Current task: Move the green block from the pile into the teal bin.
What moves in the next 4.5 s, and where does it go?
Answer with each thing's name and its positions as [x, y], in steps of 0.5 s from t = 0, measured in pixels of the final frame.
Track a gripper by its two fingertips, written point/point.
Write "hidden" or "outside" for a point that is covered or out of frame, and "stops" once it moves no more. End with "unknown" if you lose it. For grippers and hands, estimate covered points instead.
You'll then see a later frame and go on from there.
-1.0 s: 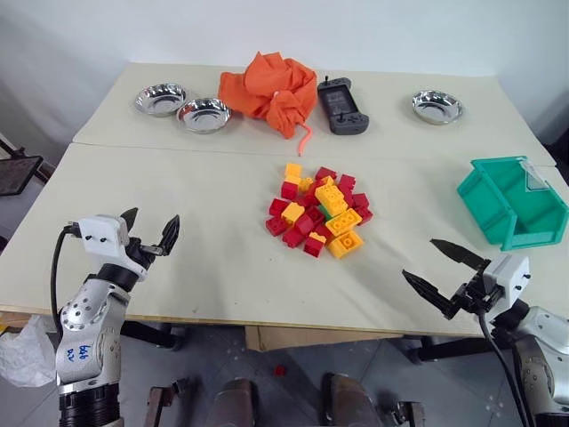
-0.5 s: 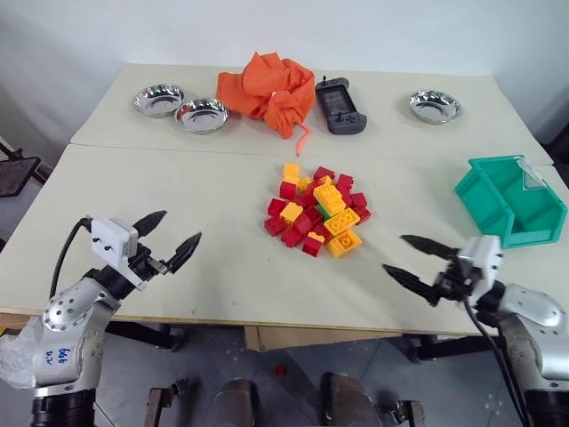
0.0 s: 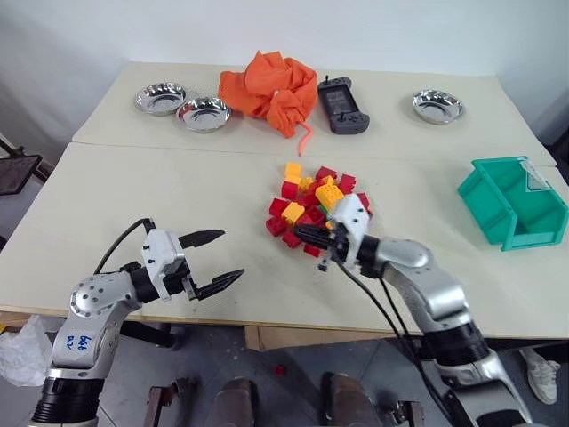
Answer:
green block: [328, 211] [327, 211] [324, 213] [328, 217] [328, 217] [325, 214] [323, 211] [415, 163] [537, 185] hidden
yellow rectangular brick: [330, 199] [356, 170] [369, 161] stops
long yellow brick: [343, 222] [341, 224] [330, 231] [335, 248] [335, 248] [332, 247] [338, 241] stops
yellow rectangular brick: hidden [344, 244] [340, 246] [352, 262] stops
long red brick: [343, 197] [345, 195] [340, 201] [345, 213] [362, 219] [365, 228] stops
small red block: [363, 215] [362, 215] [357, 213] [361, 215] [361, 215] hidden [351, 213] stops
left gripper: [225, 232]/[244, 270] [222, 231]/[243, 265] [215, 231]/[237, 264] [211, 232]/[234, 265] [209, 230]/[232, 262] [210, 227]/[233, 260] [220, 226]/[243, 262] [252, 223]/[269, 261] [291, 207]/[306, 248] [260, 196]/[283, 230]
right gripper: [294, 226]/[293, 230] [346, 186]/[348, 190] [340, 216]/[340, 222] [389, 225]/[389, 228] [332, 204]/[322, 235] [324, 202]/[314, 229] [324, 202]/[313, 222] [418, 152]/[397, 171] [532, 177]/[517, 187] [499, 141]/[458, 162]

